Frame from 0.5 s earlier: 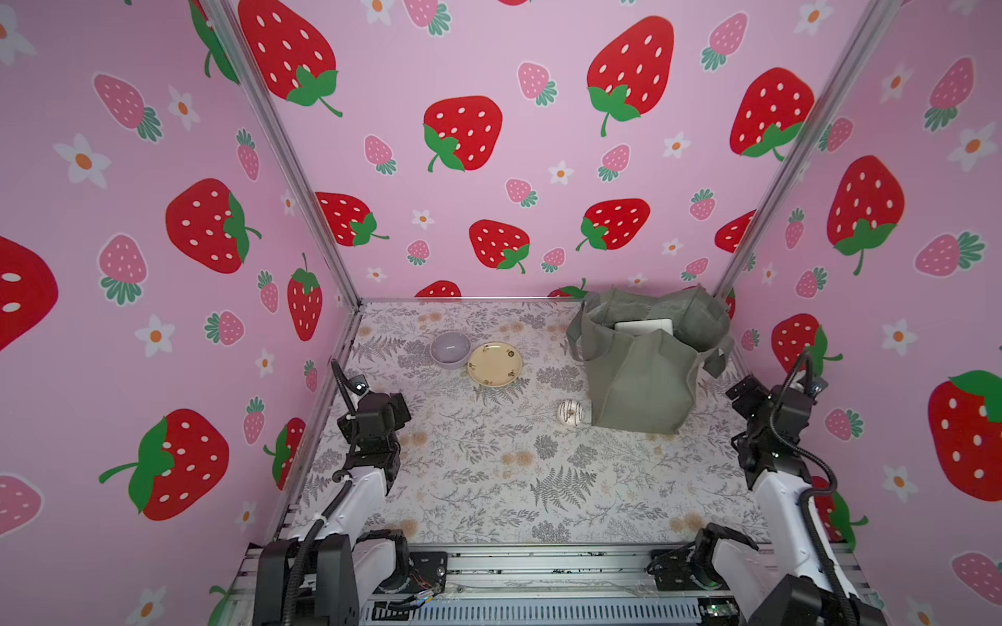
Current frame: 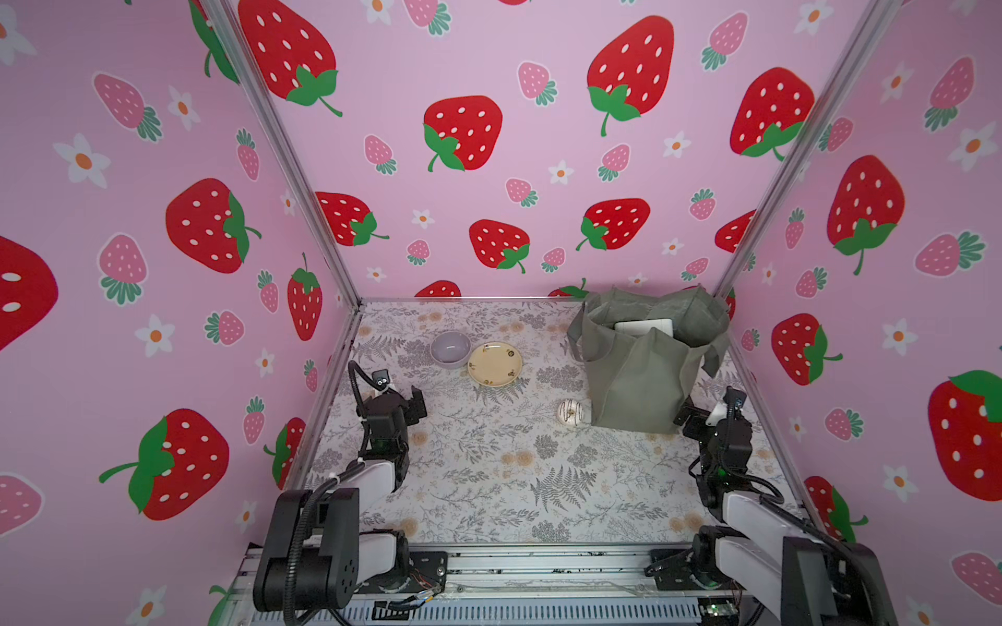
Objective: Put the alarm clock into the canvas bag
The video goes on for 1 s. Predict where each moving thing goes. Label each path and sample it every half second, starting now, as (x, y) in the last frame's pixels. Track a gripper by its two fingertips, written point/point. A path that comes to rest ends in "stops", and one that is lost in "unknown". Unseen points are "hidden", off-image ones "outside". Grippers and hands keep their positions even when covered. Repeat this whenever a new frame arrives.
robot's left gripper: (372, 397)/(411, 388) (396, 393)/(432, 388) (390, 388)/(427, 381)
robot's right gripper: (686, 396)/(727, 409) (672, 380)/(713, 386) (670, 375)/(711, 381)

